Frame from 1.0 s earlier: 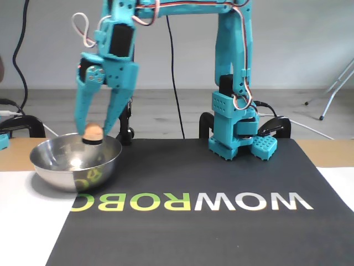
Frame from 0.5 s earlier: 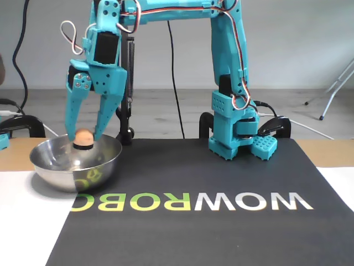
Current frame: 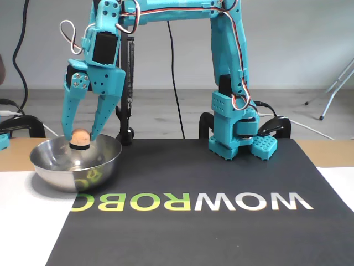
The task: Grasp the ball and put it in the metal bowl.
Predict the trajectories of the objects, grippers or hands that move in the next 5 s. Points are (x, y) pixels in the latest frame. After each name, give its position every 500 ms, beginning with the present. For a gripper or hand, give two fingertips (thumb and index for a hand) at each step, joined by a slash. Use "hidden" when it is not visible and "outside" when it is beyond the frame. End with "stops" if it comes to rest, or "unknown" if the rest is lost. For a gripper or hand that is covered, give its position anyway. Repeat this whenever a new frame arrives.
orange ball with black band: (80, 139) (85, 168) (78, 163) (75, 163) stops
gripper: (89, 143)/(54, 141) (89, 142)/(50, 140) (89, 142)/(50, 140) (89, 143)/(76, 142) (90, 141)/(89, 141) (98, 145)/(98, 145) (129, 135)/(129, 135) (173, 136)/(173, 136) (235, 141)/(235, 141) (277, 165)/(277, 165) (287, 165)/(287, 165)

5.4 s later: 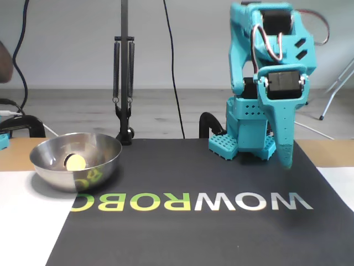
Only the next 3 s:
human hand: outside outside outside outside outside (28, 117)/(40, 120) (20, 129)/(30, 130)
gripper: (288, 165)/(288, 165) (287, 165)/(287, 165) (284, 153)/(284, 153) (278, 162)/(278, 162) (270, 172)/(270, 172) stops

